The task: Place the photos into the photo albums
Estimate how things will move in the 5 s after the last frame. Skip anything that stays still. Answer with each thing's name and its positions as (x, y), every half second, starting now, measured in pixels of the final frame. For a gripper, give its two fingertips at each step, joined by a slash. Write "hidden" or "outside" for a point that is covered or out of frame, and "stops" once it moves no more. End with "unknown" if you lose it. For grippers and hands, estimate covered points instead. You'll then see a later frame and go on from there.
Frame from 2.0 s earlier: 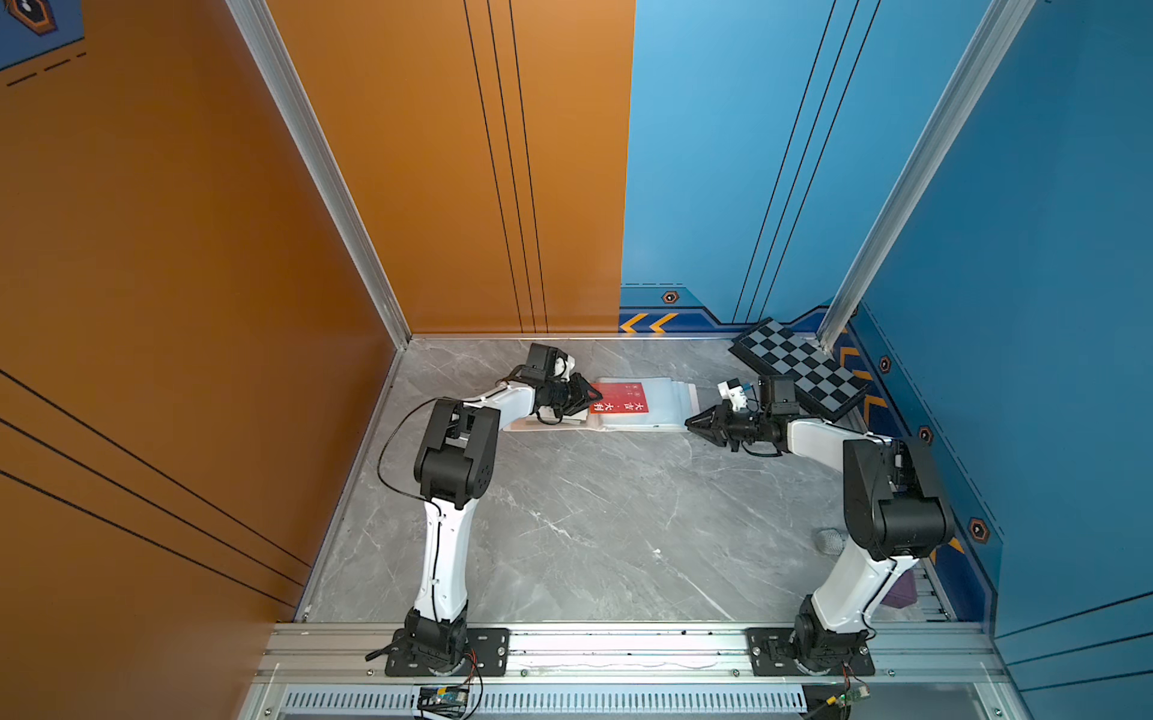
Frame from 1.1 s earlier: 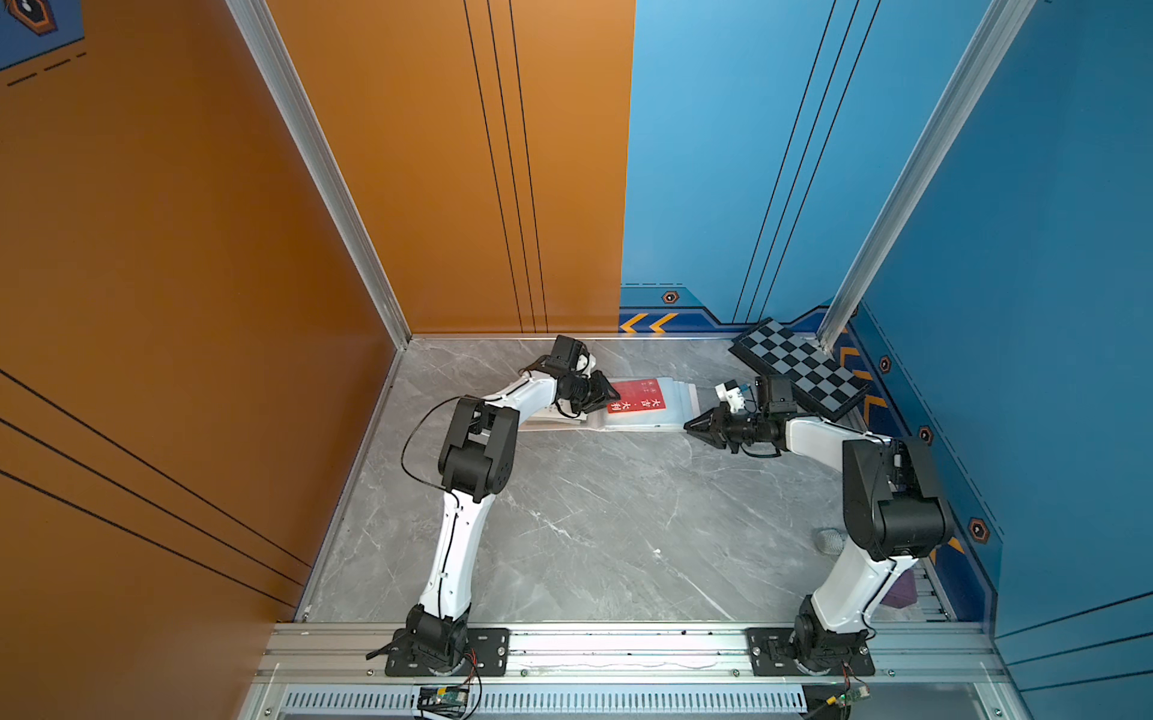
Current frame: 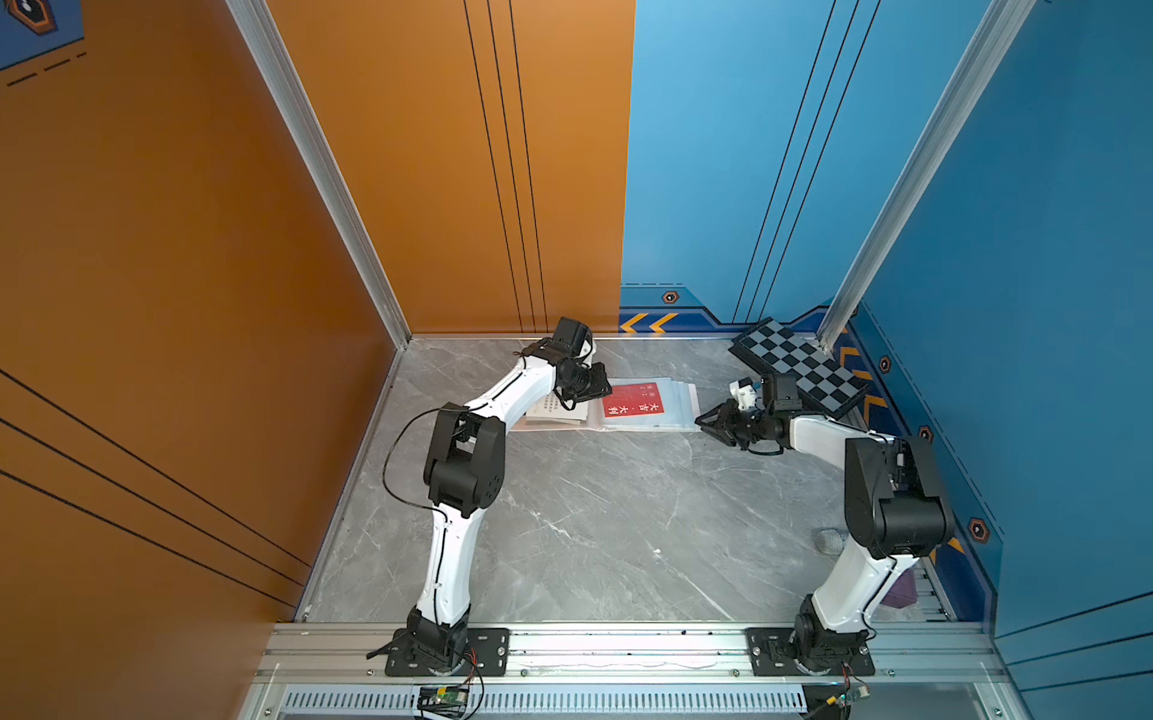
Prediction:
left gripper: (612, 389)/(609, 394) (618, 396)/(614, 401) (616, 401)/(612, 406) (614, 405)/(611, 410) (614, 406)/(610, 411) (605, 414)/(600, 420) (601, 422)/(595, 428) (592, 417)/(590, 423) (580, 409)/(583, 413) (574, 401)/(581, 408) (573, 395)/(583, 407)
right gripper: (694, 419)/(697, 425) (697, 418)/(708, 430) (692, 408)/(704, 422) (688, 399)/(700, 414) (683, 398)/(694, 412) (681, 394)/(692, 409) (659, 399)/(671, 412) (656, 398)/(668, 411) (660, 397)/(671, 409) stops

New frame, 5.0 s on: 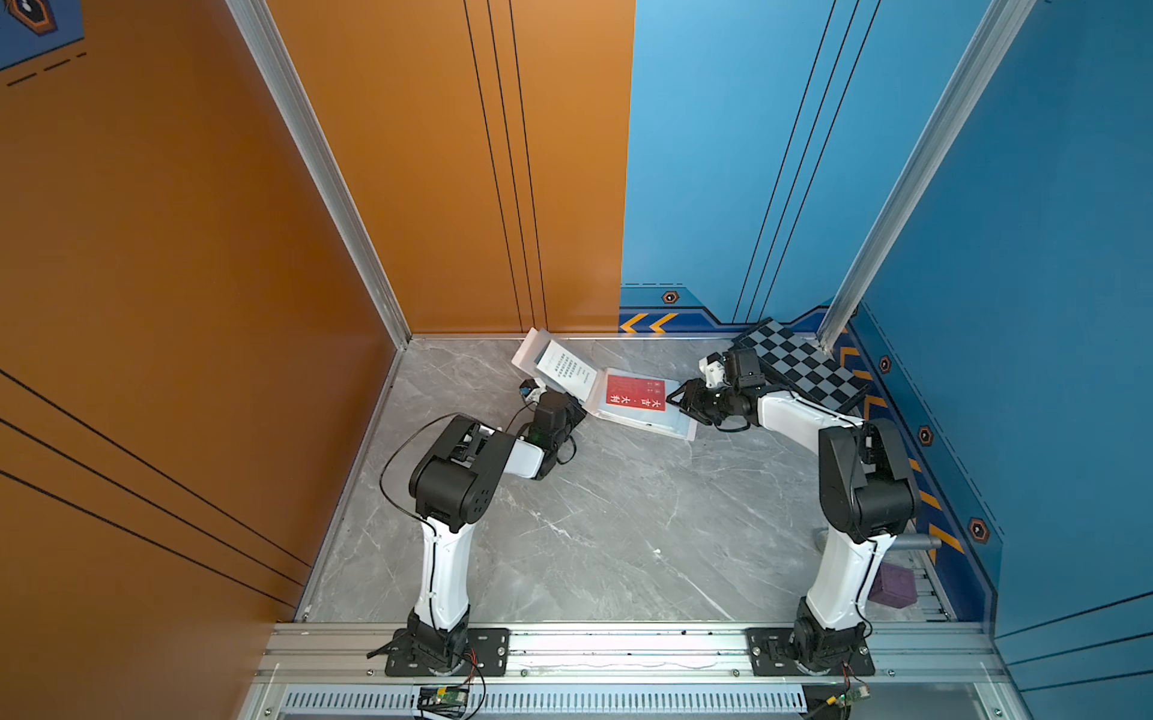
red photo card: (636, 392) (645, 395) (654, 398) (664, 402) (676, 410) hidden hidden hidden hidden hidden hidden
pink photo album: (607, 391) (627, 393) (647, 394) (665, 397) (674, 404) (678, 414) stops
left gripper: (573, 394)/(584, 407) (599, 392)/(609, 404) (624, 389)/(634, 400) (649, 389)/(658, 400) (672, 399)/(681, 410) (704, 424)/(711, 434) (697, 426)/(704, 438) (627, 417)/(634, 437) (507, 426)/(518, 453) (435, 448)/(464, 464) (419, 456)/(466, 446)
right gripper: (667, 396)/(677, 409) (670, 401)/(681, 414) (673, 406)/(684, 419) (684, 411)/(695, 424) (723, 412)/(737, 428) (727, 411)/(732, 427) (739, 413)/(747, 428) (758, 404)/(761, 418) (767, 412)/(762, 435) (767, 418)/(757, 443) (756, 431)/(747, 459)

